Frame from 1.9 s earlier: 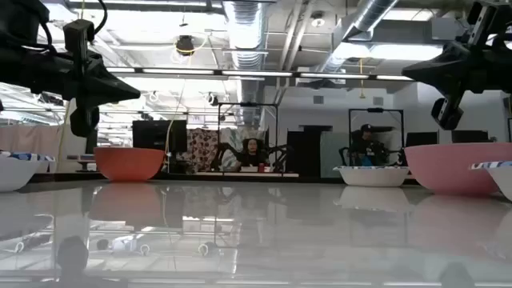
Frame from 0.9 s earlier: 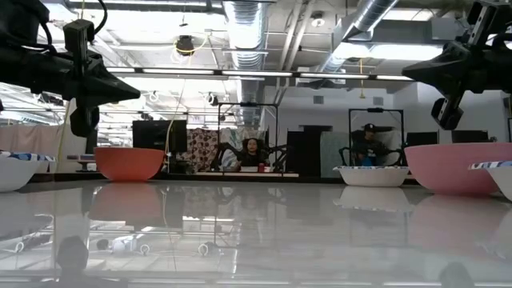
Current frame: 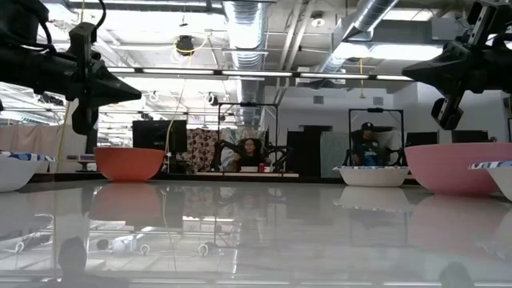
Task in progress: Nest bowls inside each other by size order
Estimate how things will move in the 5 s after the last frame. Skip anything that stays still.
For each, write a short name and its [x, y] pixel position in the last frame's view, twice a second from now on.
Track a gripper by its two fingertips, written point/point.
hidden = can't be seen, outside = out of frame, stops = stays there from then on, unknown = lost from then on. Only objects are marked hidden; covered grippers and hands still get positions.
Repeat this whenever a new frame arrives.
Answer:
robot's left gripper: [140, 95]/[140, 95] [140, 95]/[140, 95] [141, 93]/[141, 93] [141, 94]/[141, 94] [140, 95]/[140, 95] [140, 96]/[140, 96] [139, 41]/[138, 39] outside outside outside [100, 25]/[99, 20]
robot's right gripper: [403, 74]/[402, 78] [403, 74]/[402, 78] [403, 74]/[402, 78] [403, 74]/[402, 78] [403, 74]/[402, 78] [401, 72]/[400, 76] [407, 28]/[405, 32] outside outside/[387, 2] [362, 14]/[366, 28] [361, 15]/[365, 29]

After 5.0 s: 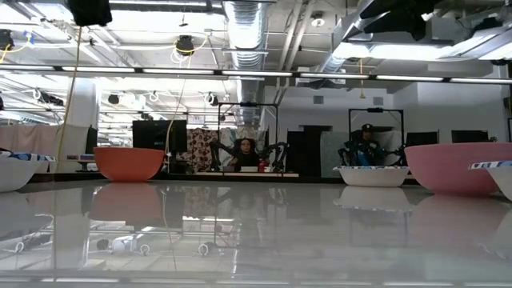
white paper bowl with blue pattern: [499, 178] [499, 178] [499, 178] [499, 178] [499, 178] [499, 178] [499, 178] [499, 178] [499, 178] [474, 167] [434, 149]
robot's left gripper: [104, 24]/[103, 20] [62, 20]/[59, 10] [51, 9]/outside [65, 9]/outside [78, 15]/[73, 5] [79, 16]/[74, 6] [76, 7]/outside stops
robot's right gripper: [361, 14]/[365, 28] [353, 42]/[359, 53] [346, 58]/[350, 69] [396, 81]/[389, 94] [440, 95]/[414, 106] [477, 127]/[439, 136] [484, 137]/[445, 146] [495, 150]/[455, 158] [497, 162]/[457, 169] [480, 165]/[469, 167] [442, 151]/[442, 151]

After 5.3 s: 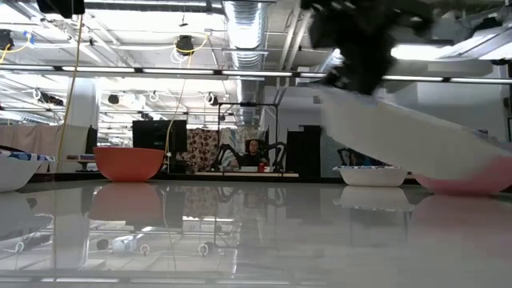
white paper bowl with blue pattern: [410, 138] [253, 57] [230, 60] [293, 104] [365, 104] [438, 103] [450, 113] [451, 128] [461, 148] [478, 165] [487, 174]
robot's left gripper: [72, 16]/[69, 6] [103, 23]/[104, 16] [92, 33]/[96, 24] [72, 37]/[75, 29] [83, 32]/[85, 22] [88, 28]/[88, 17] [88, 26]/[88, 15] [88, 30]/[85, 20] [86, 50]/[83, 41] [93, 51]/[89, 42] [94, 51]/[90, 43]
robot's right gripper: [360, 110]/[360, 110] [277, 54]/[277, 54] [261, 59]/[261, 59] [320, 92]/[320, 92] [412, 90]/[412, 90] [419, 86]/[419, 86] [396, 82]/[396, 82] [414, 113]/[414, 113] [428, 115]/[428, 115] [472, 136]/[472, 136] [498, 148]/[496, 149]

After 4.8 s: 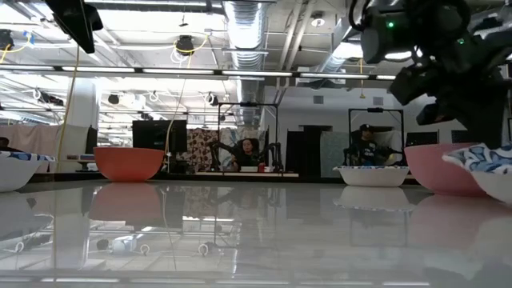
white paper bowl with blue pattern: [488, 171] [486, 179] stops
white paper bowl with blue pattern: [16, 170] [16, 170] [16, 170] [16, 170] [16, 170] [13, 168] [29, 162] [152, 104] [226, 76] [256, 64] [263, 61]
robot's left gripper: [93, 51]/[89, 42] [90, 54]/[83, 44] [86, 67]/[76, 60] [61, 121]/[41, 116] [61, 141]/[41, 136] [41, 170]/[16, 167] [35, 165]/[34, 165] [164, 100]/[164, 100] [224, 68]/[224, 68] [231, 64]/[231, 64] [241, 55]/[241, 55]
robot's right gripper: [492, 145]/[492, 145] [495, 143]/[488, 147] [469, 87]/[462, 100] [456, 71]/[452, 85] [450, 69]/[446, 83] [449, 68]/[445, 82] [443, 72]/[441, 85] [382, 58]/[388, 71] [323, 47]/[329, 61] [303, 39]/[308, 53] [303, 43]/[307, 52]

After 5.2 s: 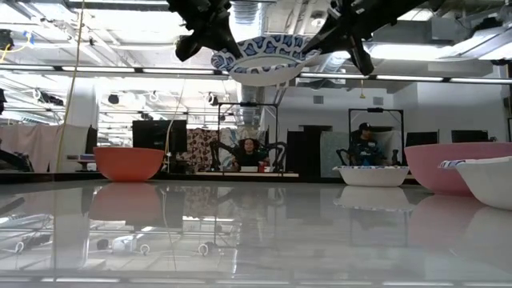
white paper bowl with blue pattern: [265, 60] [329, 66] [393, 71] [458, 77] [466, 109] [475, 136] [482, 142] [483, 146] [481, 148] [480, 149] [477, 155]
robot's left gripper: [241, 54]/[241, 54] [238, 53]/[244, 40] [223, 26]/[230, 4] [214, 33]/[222, 12] stops
robot's right gripper: [305, 47]/[306, 49] [314, 51]/[315, 51] [387, 34]/[387, 35] [510, 50]/[510, 50] outside outside outside outside outside outside outside

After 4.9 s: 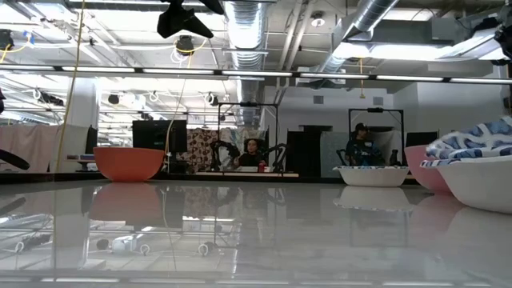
white paper bowl with blue pattern: [477, 152] [475, 165] stops
white paper bowl with blue pattern: [374, 176] [374, 176] [374, 176] [374, 176] [374, 176] [374, 176] [374, 176] [374, 176] [374, 176] [367, 163] [351, 130]
robot's right gripper: outside outside [448, 77]/[470, 94] [389, 59]/[403, 73] [416, 88]/[434, 92] [408, 107]/[426, 109] [412, 128]/[439, 131] [397, 150]/[420, 160] [391, 165]/[410, 173] [396, 164]/[398, 164] [375, 110]/[375, 111]

